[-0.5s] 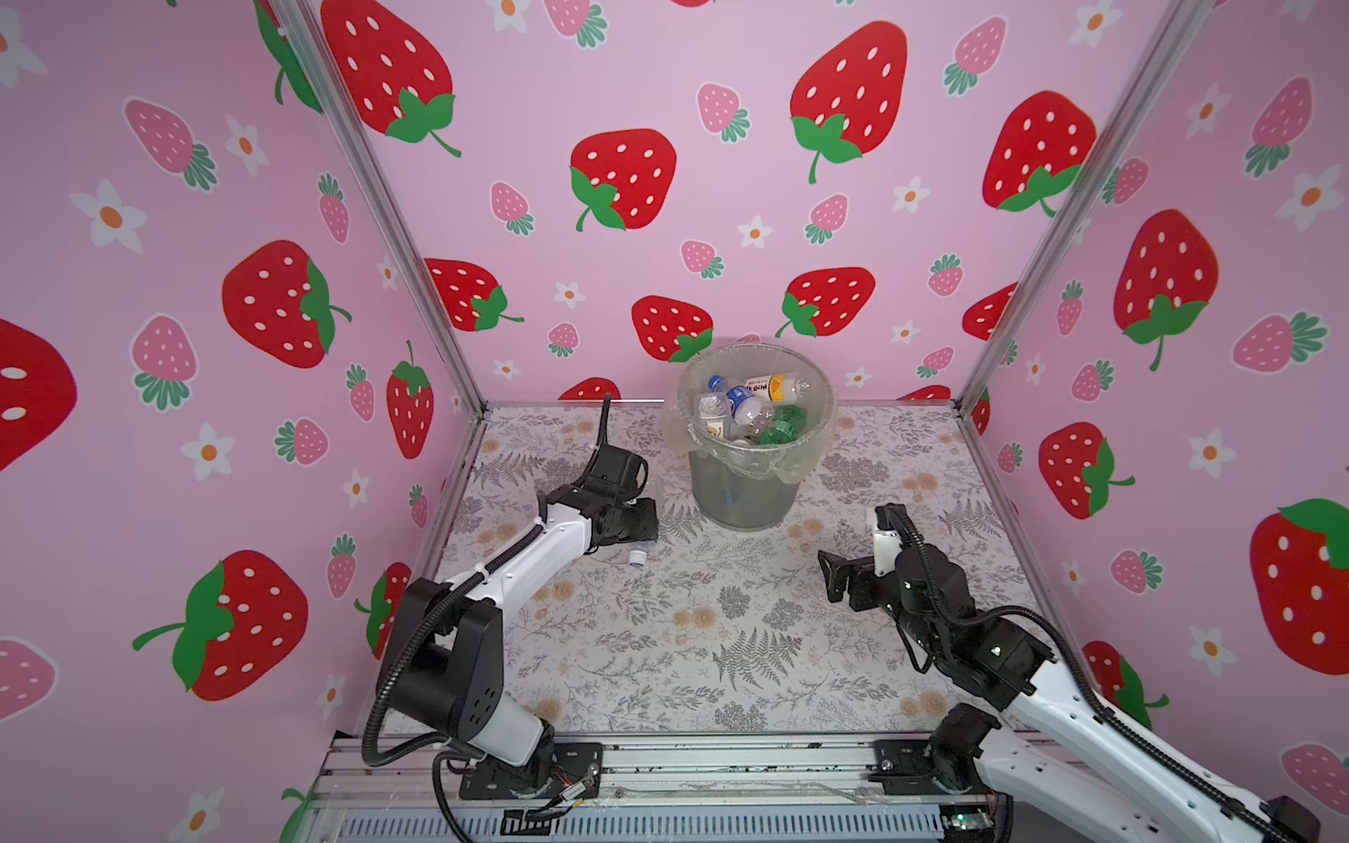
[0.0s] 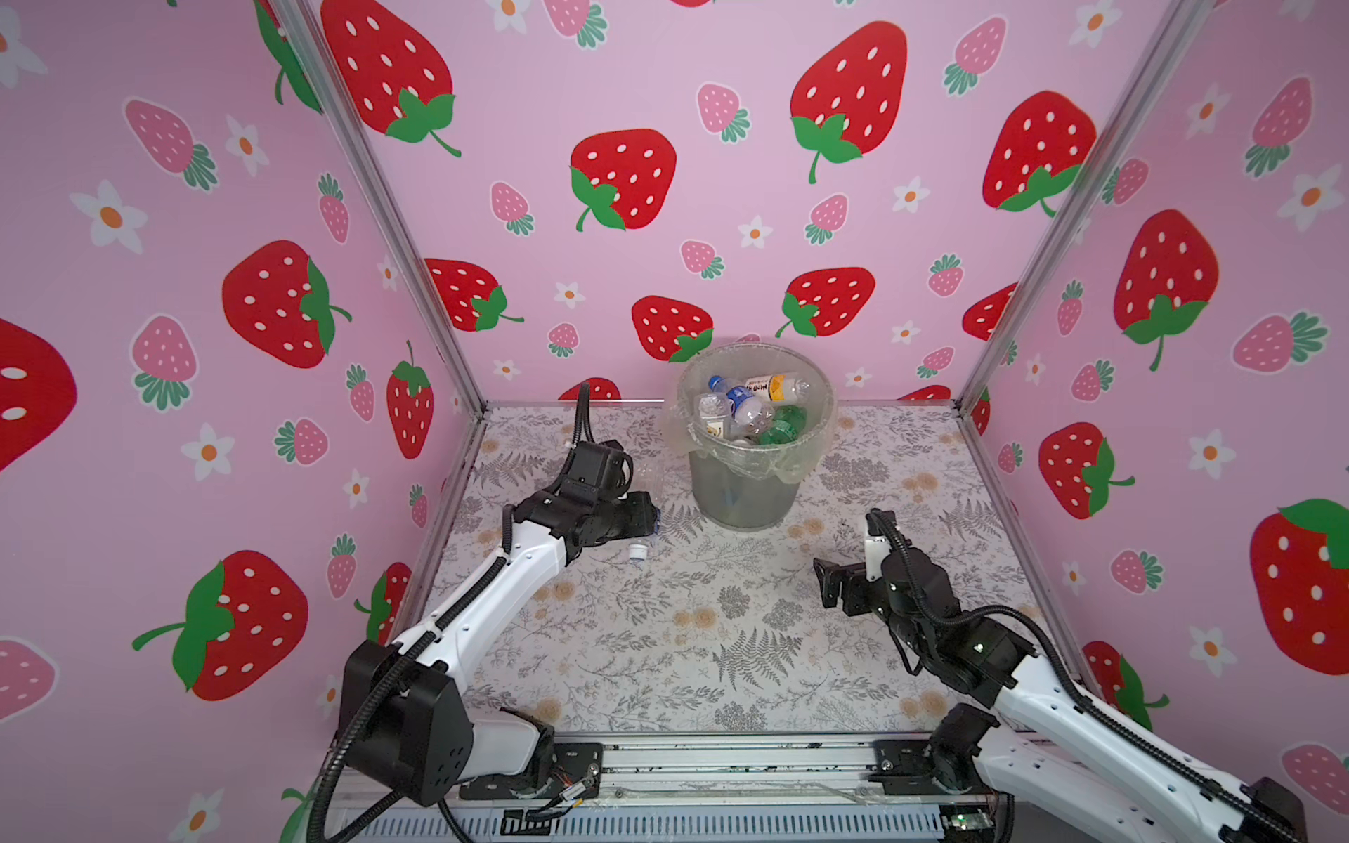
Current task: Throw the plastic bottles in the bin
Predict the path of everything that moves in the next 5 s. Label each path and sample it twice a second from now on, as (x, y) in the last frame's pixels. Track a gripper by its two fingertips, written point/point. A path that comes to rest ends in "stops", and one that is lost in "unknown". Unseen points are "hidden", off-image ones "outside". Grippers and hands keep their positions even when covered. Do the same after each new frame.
clear bottle with blue label: (641, 512) (646, 486) (651, 460) (670, 434) (710, 407) (750, 379) (739, 380) stops
robot's left gripper: (629, 518)/(656, 514) (628, 492)/(655, 488) (636, 470)/(661, 467) (641, 452)/(664, 450) (715, 363)/(749, 357) (699, 371)/(749, 357) (658, 381)/(712, 371) (599, 434)/(653, 422) (573, 483)/(627, 470) (549, 517)/(602, 503) (533, 536)/(585, 525)
robot's right gripper: (814, 557)/(866, 553) (815, 557)/(866, 554) (815, 563)/(866, 560) (814, 564)/(865, 561) (812, 563)/(863, 561) (811, 561)/(862, 559) (811, 560)/(861, 557) (812, 559)/(862, 557) (820, 555)/(870, 555) (836, 540)/(888, 543) (862, 521)/(917, 531)

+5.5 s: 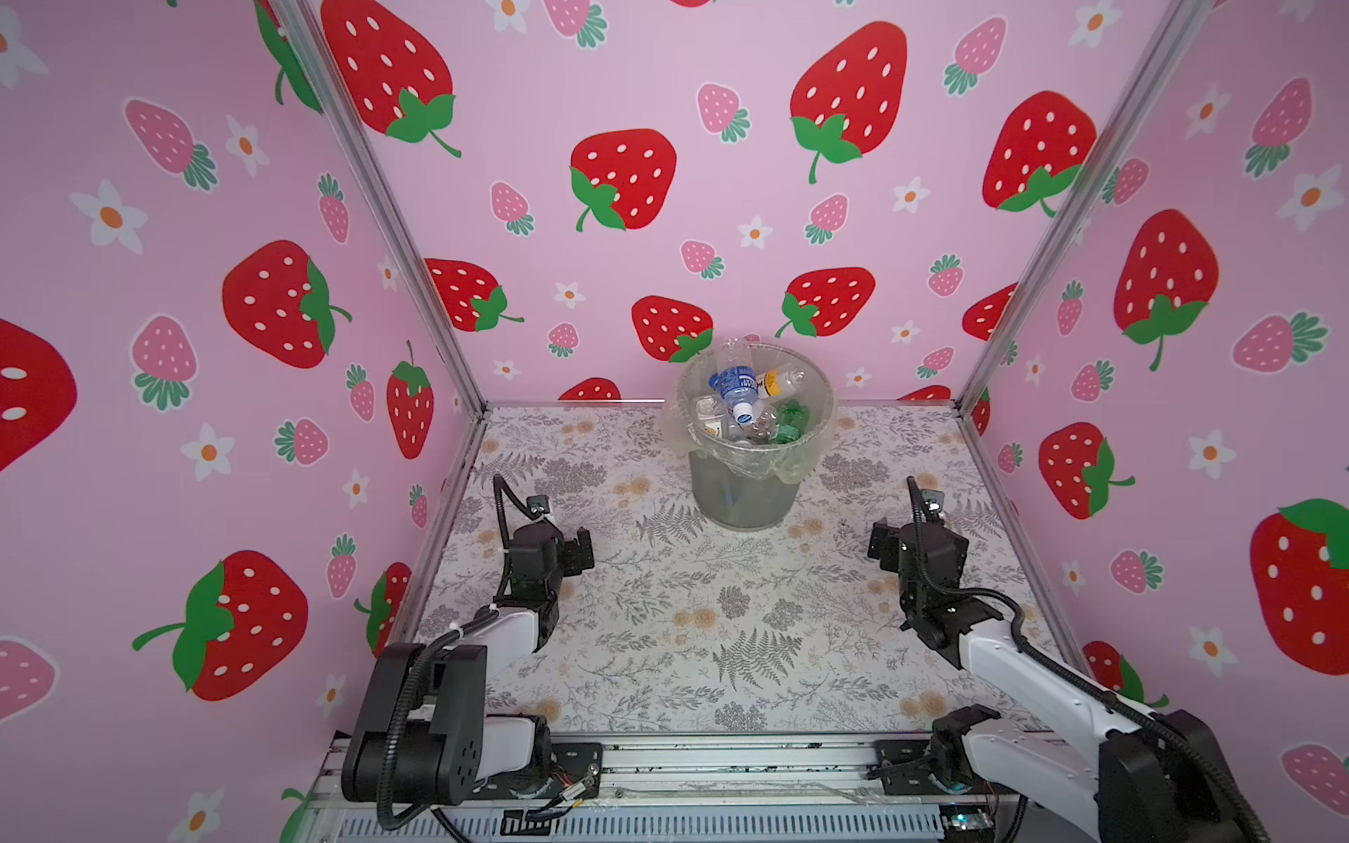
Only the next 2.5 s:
robot's right gripper: (889, 517)/(945, 533) (921, 517)/(976, 539) (952, 524)/(1003, 556) (915, 519)/(968, 534) (896, 504)/(949, 510) (894, 505)/(948, 510)

